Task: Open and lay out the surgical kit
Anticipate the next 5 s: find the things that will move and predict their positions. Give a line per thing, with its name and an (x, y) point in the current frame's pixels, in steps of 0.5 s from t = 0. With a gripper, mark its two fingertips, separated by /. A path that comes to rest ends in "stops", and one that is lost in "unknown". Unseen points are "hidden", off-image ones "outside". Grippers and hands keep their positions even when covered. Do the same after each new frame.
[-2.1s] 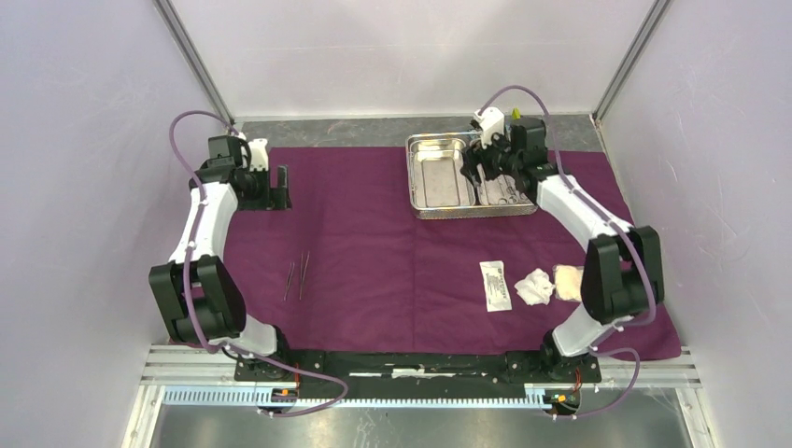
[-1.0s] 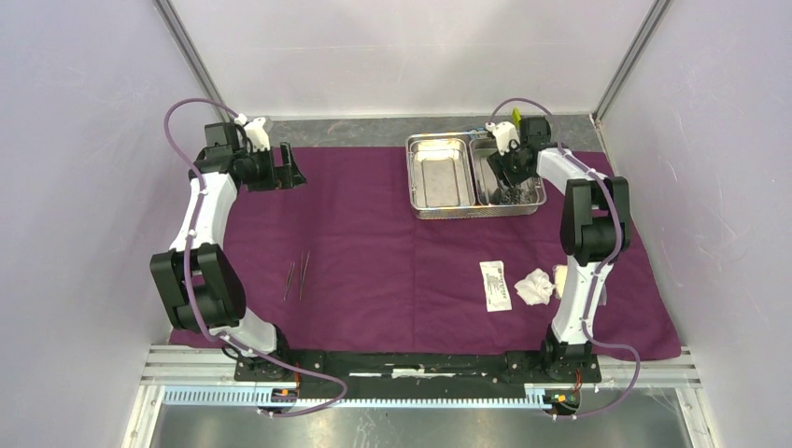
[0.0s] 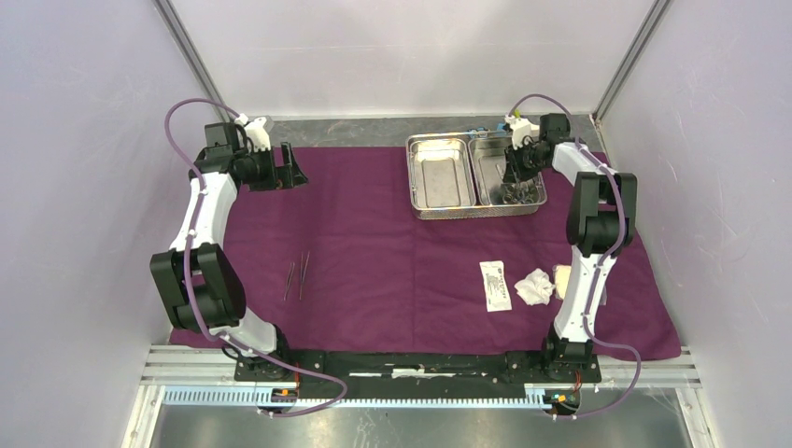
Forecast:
long steel ring-handled forceps: (510, 189) (510, 189) (510, 189) (510, 189) (510, 189) (510, 189) (510, 189) (507, 185) (504, 182) (502, 170) (490, 163)
robot's left gripper: (279, 183)/(306, 181) (281, 185)/(307, 182) (283, 185)/(308, 182) (284, 185)/(309, 182) (285, 186)/(310, 182) (285, 186)/(310, 183) (285, 186)/(310, 182) (285, 182)/(310, 179) (286, 182)/(311, 179) (299, 177)/(323, 176) (340, 166)/(361, 165)
robot's right gripper: (505, 180)/(509, 178) (505, 175)/(505, 175) (505, 170)/(506, 170) (512, 175)/(524, 170) (509, 182)/(520, 177) (508, 189)/(516, 185) (505, 187)/(513, 184) (504, 180)/(507, 178) (502, 178)/(502, 178) (505, 164)/(505, 164) (492, 168)/(492, 168)

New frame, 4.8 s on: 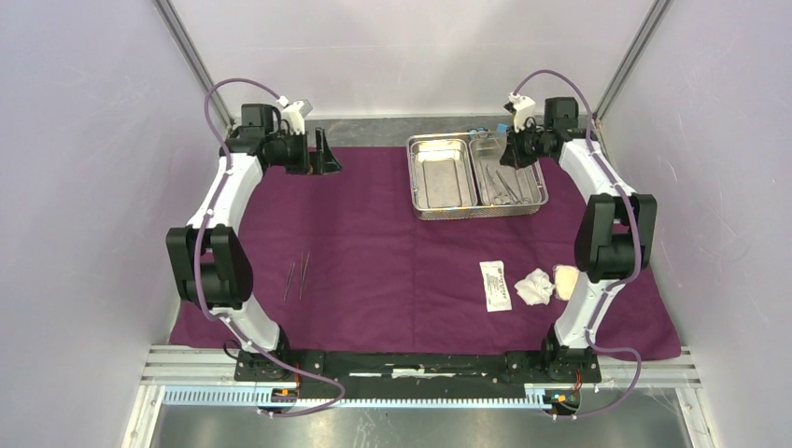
long steel ring-handled forceps: (500, 160) (471, 169) (448, 173) (443, 177) (440, 181) (437, 184) (435, 186) (431, 189) (423, 200) (416, 216) (412, 215)
robot's left gripper: (319, 168)/(342, 169) (390, 159)/(408, 154) (415, 169)/(426, 157) (423, 168)/(434, 155) (431, 175)/(439, 164) (434, 171)/(437, 167) (437, 171)/(437, 171) (438, 169)/(438, 169) (426, 189)/(426, 189) (420, 207)/(420, 207) (418, 212)/(418, 212)
robot's right gripper: (500, 161)/(500, 161) (472, 171)/(472, 171) (447, 178)/(447, 178) (441, 181)/(441, 181) (438, 184)/(438, 184) (436, 189)/(436, 189) (435, 191)/(435, 191) (428, 204)/(441, 183) (439, 212)/(446, 195) (424, 240)/(424, 226) (420, 240)/(420, 240)

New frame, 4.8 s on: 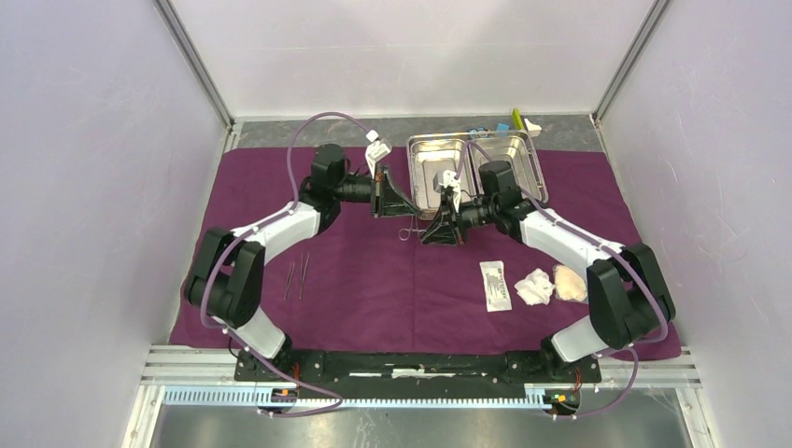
long steel ring-handled forceps: (413, 218) (411, 212) (409, 206) (407, 199) (404, 197) (395, 213) (386, 230) (379, 264) (368, 278) stops
robot's left gripper: (419, 211)/(419, 211) (411, 196)/(418, 210) (392, 176)/(415, 186) (403, 182)/(418, 187) (410, 186)/(415, 187) (412, 187)/(413, 187) (396, 214)/(398, 214) (384, 261)/(386, 261) (371, 277)/(373, 277) stops
robot's right gripper: (421, 241)/(421, 238) (417, 234)/(417, 234) (412, 217)/(412, 217) (412, 212)/(412, 212) (412, 213)/(412, 213) (410, 215)/(413, 212) (426, 217)/(437, 202) (461, 207)/(475, 193) (471, 209)/(485, 194) (472, 214)/(485, 200) (471, 217)/(485, 202)

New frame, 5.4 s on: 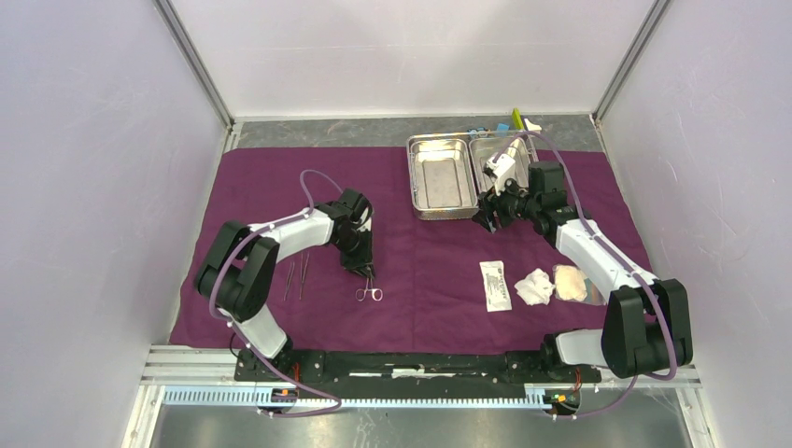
robot's left gripper: (372, 277)/(373, 277) (371, 277)/(374, 276) (370, 276)/(376, 275) (364, 267)/(379, 266) (354, 221)/(382, 218) (343, 192)/(372, 189) stops
robot's right gripper: (472, 217)/(486, 203) (471, 220)/(485, 206) (471, 220)/(484, 206) (475, 214)/(489, 200) (491, 179)/(510, 166) (497, 171)/(511, 163) (504, 184)/(515, 178) (505, 184)/(510, 181) (507, 181)/(507, 181) (507, 172)/(507, 172) (505, 187)/(518, 179)

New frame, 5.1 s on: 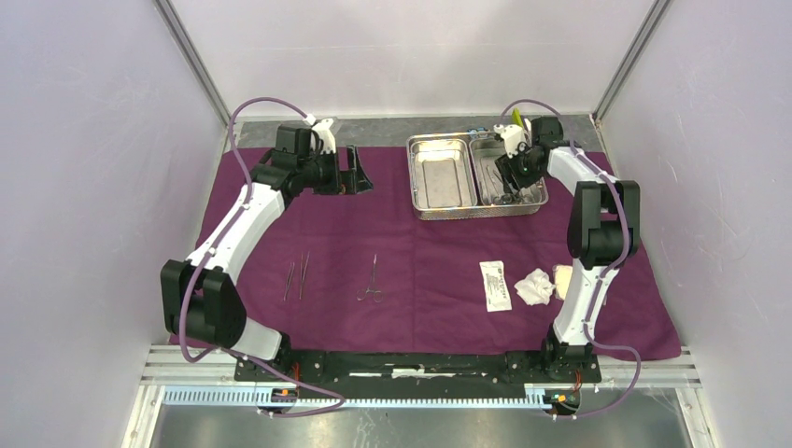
steel surgical scissors: (507, 189) (507, 189) (505, 188) (505, 188) (504, 187) (503, 187) (503, 183) (504, 179) (497, 173) (461, 168) (432, 166)
robot's left gripper: (345, 187)/(371, 186) (345, 187)/(372, 187) (345, 187)/(372, 187) (345, 187)/(372, 187) (347, 189)/(373, 188) (346, 189)/(372, 188) (346, 189)/(372, 188) (346, 187)/(372, 186) (349, 185)/(374, 184) (380, 163)/(398, 163) (405, 156)/(424, 153)
robot's right gripper: (506, 190)/(519, 180) (508, 195)/(516, 189) (512, 186)/(513, 185) (508, 183)/(510, 182) (493, 186)/(501, 179) (495, 192)/(501, 186) (498, 187)/(498, 187) (500, 176)/(500, 176) (505, 167)/(505, 167) (459, 152)/(459, 152) (430, 162)/(430, 162)

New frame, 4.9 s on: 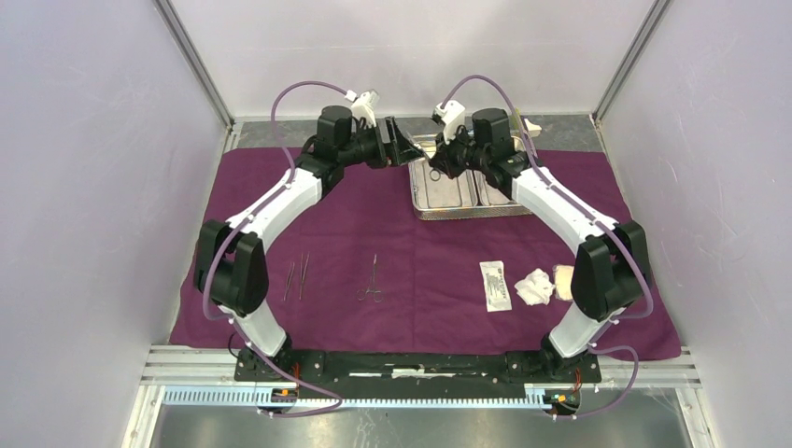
steel surgical scissors: (432, 163) (431, 177) (431, 187) (433, 189) (430, 195) (421, 214) (418, 215) (416, 204) (420, 198) stops
robot's left gripper: (402, 155)/(421, 153) (406, 163)/(425, 158) (414, 171)/(427, 167) (422, 173)/(427, 171) (427, 179)/(427, 179) (420, 203)/(420, 203) (419, 212)/(419, 212) (405, 180)/(421, 190) (406, 183)/(422, 186) (416, 187)/(424, 189) (419, 183)/(424, 184)
robot's right gripper: (432, 160)/(432, 160) (430, 174)/(430, 174) (429, 184)/(429, 184) (430, 185)/(430, 185) (429, 193)/(433, 189) (428, 227)/(435, 206) (422, 238)/(422, 232) (417, 213)/(417, 213) (421, 204)/(421, 204) stops

